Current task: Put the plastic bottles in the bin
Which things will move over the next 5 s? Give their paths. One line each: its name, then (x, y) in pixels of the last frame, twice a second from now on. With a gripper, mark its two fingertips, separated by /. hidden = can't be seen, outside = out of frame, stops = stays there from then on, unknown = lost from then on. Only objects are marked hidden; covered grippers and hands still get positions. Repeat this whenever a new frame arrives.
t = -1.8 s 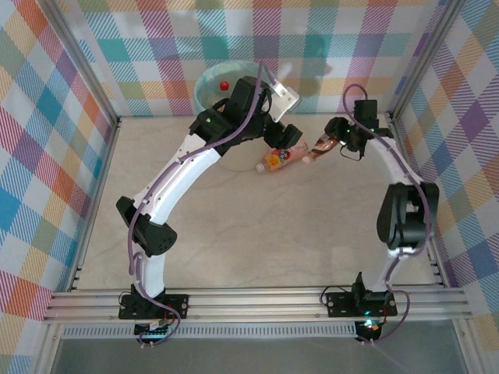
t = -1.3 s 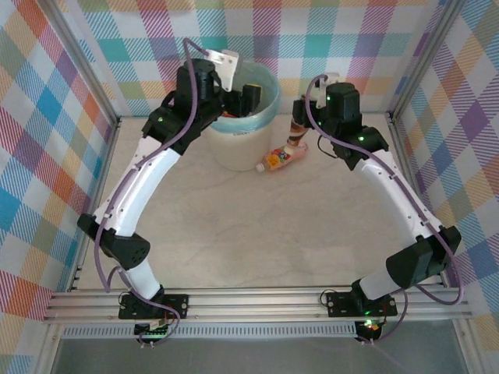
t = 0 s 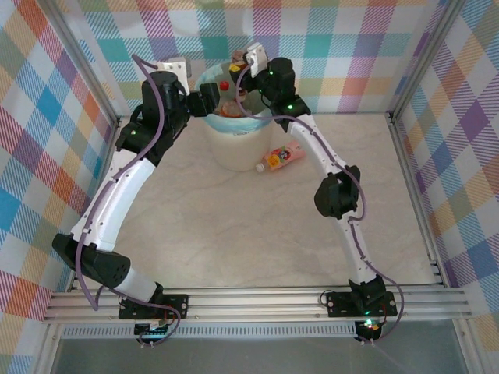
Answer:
brown-label plastic bottle: (240, 75) (240, 82) (240, 91) (239, 96) stops
pink plastic bottle: (283, 156) (283, 156) (283, 156) (283, 156) (283, 156) (283, 156) (282, 156) (285, 159) (289, 162) (303, 145) (315, 122)
robot's left gripper: (186, 88)/(211, 86) (185, 90)/(210, 87) (186, 91)/(211, 88) (207, 89)/(230, 91) (265, 119)/(281, 135) (277, 161)/(289, 183) (272, 168)/(282, 194) (265, 170)/(276, 196) (259, 159)/(274, 186) (264, 136)/(281, 165) (255, 107)/(278, 135)
robot's right gripper: (232, 66)/(247, 55) (229, 69)/(248, 55) (230, 71)/(248, 60) (281, 67)/(309, 63) (306, 128)/(327, 137) (297, 138)/(312, 152) (287, 142)/(301, 158) (283, 150)/(295, 164) (290, 153)/(300, 164) (304, 130)/(317, 139) (309, 106)/(323, 112)

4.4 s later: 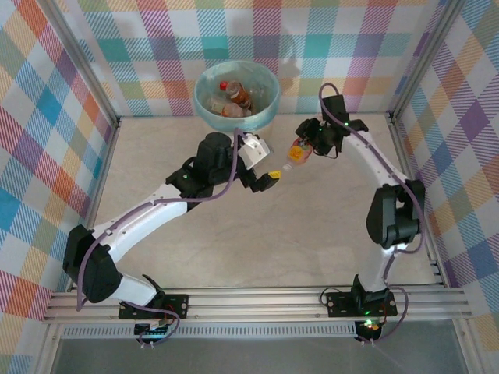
pink plastic bottle: (301, 148) (315, 127) (303, 82) (269, 86) (254, 90) (247, 93) stops
robot's left gripper: (262, 143)/(279, 172) (261, 116)/(282, 145) (212, 81)/(244, 95) (188, 103)/(218, 103) (184, 106)/(214, 104) (184, 108)/(214, 105) (186, 111)/(215, 107) (141, 143)/(172, 135) (141, 183)/(169, 176) (155, 179)/(183, 177) (160, 188)/(185, 186)
robot's right gripper: (300, 134)/(311, 144) (310, 117)/(324, 124) (294, 72)/(306, 80) (262, 77)/(270, 86) (253, 72)/(264, 86) (253, 74)/(264, 86) (246, 80)/(260, 88) (303, 102)/(330, 100) (330, 181)/(357, 182) (338, 185)/(363, 188) (334, 176)/(360, 178)

